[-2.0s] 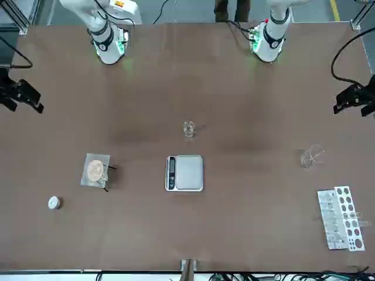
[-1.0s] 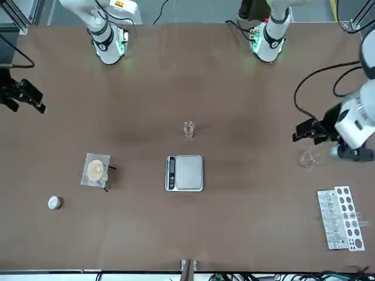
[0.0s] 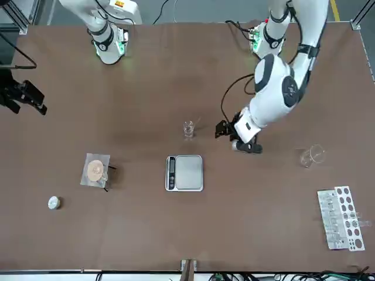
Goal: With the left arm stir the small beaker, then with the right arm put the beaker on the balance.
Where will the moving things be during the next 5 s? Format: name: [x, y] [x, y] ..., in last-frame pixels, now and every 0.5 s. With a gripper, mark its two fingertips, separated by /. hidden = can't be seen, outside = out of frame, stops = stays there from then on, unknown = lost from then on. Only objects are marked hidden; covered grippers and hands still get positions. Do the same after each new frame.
left gripper: [45, 114]/[17, 113] [48, 123]/[21, 122] stops
right gripper: [216, 138]/[231, 141] [205, 125]/[218, 128] [201, 120]/[212, 122] [199, 117]/[208, 119] [197, 118]/[205, 119] [195, 119]/[202, 121] [195, 121]/[201, 122] [195, 121]/[200, 123] stops

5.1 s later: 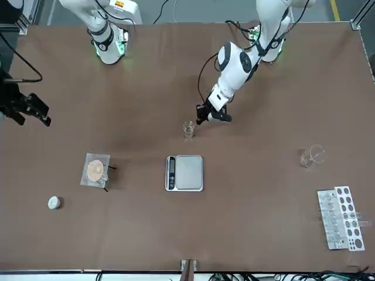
glass stirring rod: [194, 126] [194, 126] [193, 127] [193, 126] [192, 122] [193, 122] [197, 121] [204, 120] [196, 116] [190, 120] [188, 123]
left gripper: [49, 126]/[22, 125] [49, 127]/[22, 126] [51, 126]/[25, 125] [54, 123]/[29, 122] [55, 122]/[30, 121] [56, 122]/[30, 121] [56, 121]/[30, 122] [56, 121]/[30, 122] [56, 121]/[30, 122] [55, 119]/[29, 120] [52, 118]/[26, 118]
right gripper: [197, 124]/[199, 125] [196, 124]/[199, 125] [196, 124]/[199, 125] [196, 122]/[198, 124] [195, 117]/[197, 118] [196, 116]/[199, 117] [202, 116]/[204, 117] [210, 116]/[212, 117] [199, 109]/[201, 110] [191, 114]/[193, 115] [187, 118]/[190, 119]

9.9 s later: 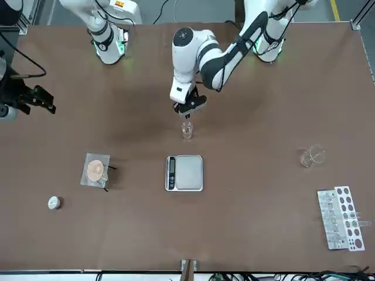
glass stirring rod: [187, 122] [194, 123] [227, 135] [287, 152] [330, 148] [342, 145] [333, 150] [327, 155] [323, 158] [320, 159] [316, 163]
left gripper: [54, 114]/[29, 114] [55, 113]/[30, 114] [56, 112]/[30, 113] [57, 111]/[31, 113] [67, 105]/[43, 118] [83, 106]/[64, 131] [107, 120]/[92, 149] [129, 133]/[117, 162] [145, 134]/[137, 160] [156, 126]/[150, 150] [165, 120]/[159, 142]
right gripper: [186, 117]/[189, 118] [194, 119]/[196, 120] [228, 132]/[230, 133] [288, 150]/[290, 151] [330, 145]/[332, 147] [344, 142]/[346, 143] [338, 146]/[340, 148] [332, 151]/[334, 153] [330, 154]/[331, 156] [332, 153]/[336, 155] [350, 148]/[364, 145]

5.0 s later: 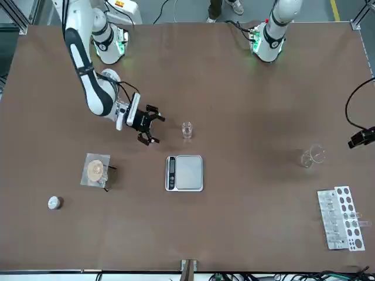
left gripper: [165, 120]/[159, 142] [170, 116]/[165, 137] [174, 113]/[170, 133] [179, 110]/[174, 130] [183, 112]/[178, 132] [186, 113]/[181, 133] [187, 114]/[183, 134] [188, 115]/[184, 136] [189, 118]/[184, 138] [191, 121]/[186, 140] [190, 125]/[185, 142]
right gripper: [350, 148]/[364, 145] [346, 141]/[365, 138] [342, 135]/[365, 131] [333, 135]/[358, 131] [325, 137]/[350, 133] [320, 135]/[345, 131] [315, 125]/[341, 122] [315, 117]/[342, 114] [313, 116]/[340, 113] [308, 114]/[335, 113] [309, 114]/[336, 114]

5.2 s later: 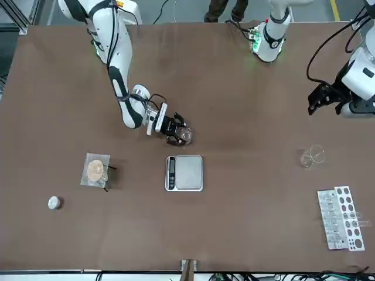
small glass beaker: [186, 135] [185, 141] [184, 150] [185, 159] [184, 164] stops
left gripper: [189, 128]/[184, 142] [187, 133]/[183, 148] [187, 142]/[183, 157] [188, 150]/[183, 165] [189, 155]/[183, 171] [189, 155]/[182, 173] [188, 152]/[179, 174] [186, 151]/[177, 173] [180, 149]/[170, 171] [173, 149]/[162, 170] [169, 149]/[157, 170]
right gripper: [310, 115]/[337, 114] [310, 116]/[337, 116] [309, 117]/[337, 117] [309, 119]/[337, 119] [309, 122]/[336, 121] [309, 123]/[336, 123] stops

